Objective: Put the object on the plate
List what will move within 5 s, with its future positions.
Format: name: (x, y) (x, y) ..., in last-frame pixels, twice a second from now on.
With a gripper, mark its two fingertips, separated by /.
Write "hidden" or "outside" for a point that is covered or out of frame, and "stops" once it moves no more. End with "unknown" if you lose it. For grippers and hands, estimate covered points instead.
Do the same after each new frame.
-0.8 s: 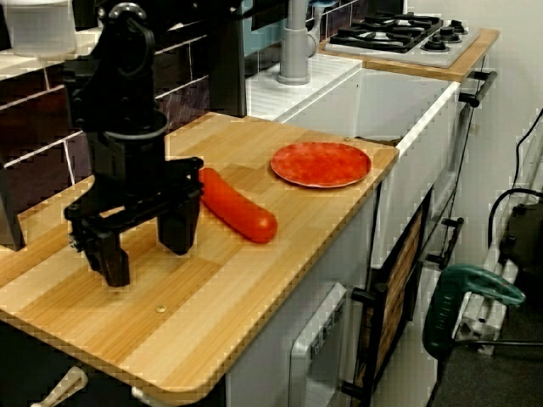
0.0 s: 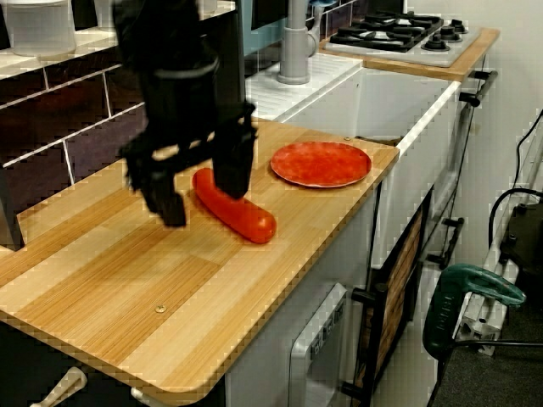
red toy sausage: (234, 207) (234, 207) (234, 207) (234, 207) (234, 207) (234, 207) (243, 190) (258, 169) (295, 145) (332, 120) (335, 129)
black robot gripper: (176, 225)/(236, 196) (218, 200)/(275, 177) (210, 183)/(266, 163) (210, 199)/(263, 177) (210, 215)/(261, 191) (210, 231)/(259, 206) (221, 215)/(264, 191) (238, 191)/(277, 168) (275, 164)/(312, 146) (312, 137)/(348, 123) (315, 144)/(354, 131)

